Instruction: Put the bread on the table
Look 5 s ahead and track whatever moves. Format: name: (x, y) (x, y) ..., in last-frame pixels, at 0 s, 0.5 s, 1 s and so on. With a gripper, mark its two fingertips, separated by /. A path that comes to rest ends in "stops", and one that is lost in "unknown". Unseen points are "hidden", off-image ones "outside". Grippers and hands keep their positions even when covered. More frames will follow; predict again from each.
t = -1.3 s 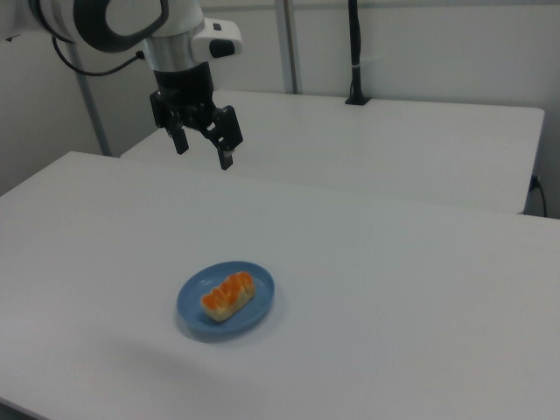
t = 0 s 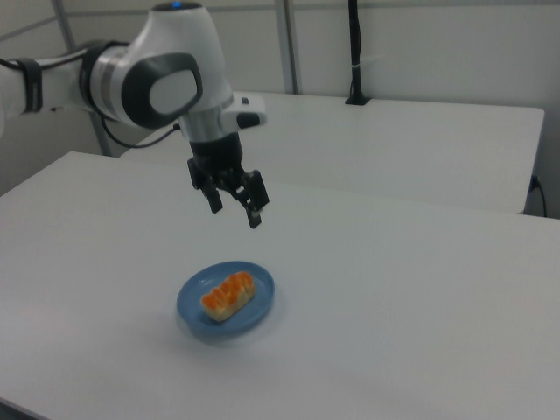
bread with orange top: (228, 296) (228, 296) (236, 292) (255, 283) (274, 275) (312, 292) (366, 339) (374, 346) (380, 350) stops
gripper: (255, 224)/(219, 211) (249, 268)/(215, 255) (252, 285)/(221, 271) (251, 297)/(225, 285) (266, 272)/(245, 264) (336, 283)/(307, 278) (394, 338)/(364, 333) (412, 340)/(368, 333) (387, 285)/(347, 267) (281, 217)/(250, 196) (205, 176)/(173, 162)

